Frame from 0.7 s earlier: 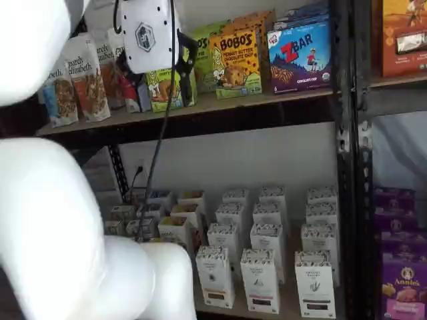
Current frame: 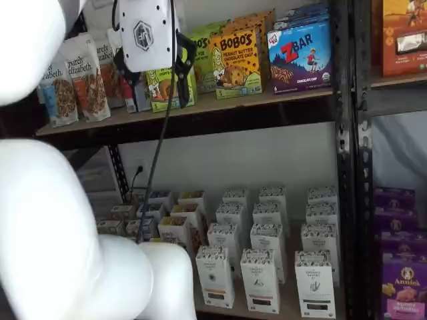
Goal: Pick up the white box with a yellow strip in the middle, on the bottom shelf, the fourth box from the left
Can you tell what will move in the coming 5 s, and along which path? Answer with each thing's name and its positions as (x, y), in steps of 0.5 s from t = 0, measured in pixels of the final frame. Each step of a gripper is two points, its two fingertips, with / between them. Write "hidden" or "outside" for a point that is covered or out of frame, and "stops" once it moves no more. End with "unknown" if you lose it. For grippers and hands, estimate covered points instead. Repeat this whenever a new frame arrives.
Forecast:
gripper: (141, 101)/(182, 98) (142, 119)/(180, 114) (143, 141)/(179, 135) (144, 150)/(178, 143) (136, 159)/(170, 159) (142, 175)/(174, 173) (146, 198)/(177, 198) (150, 220)/(179, 220) (159, 232)/(187, 233) (169, 239)/(196, 240) (171, 238)/(197, 240)

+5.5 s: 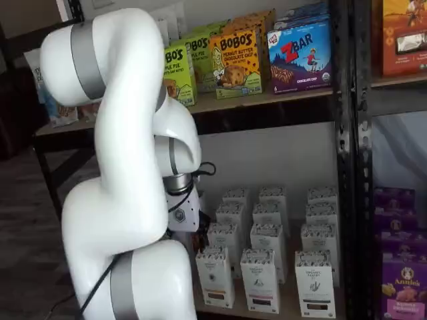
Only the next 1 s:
gripper: (177, 242)/(202, 243) (185, 249)/(210, 251) (192, 251)/(216, 253)

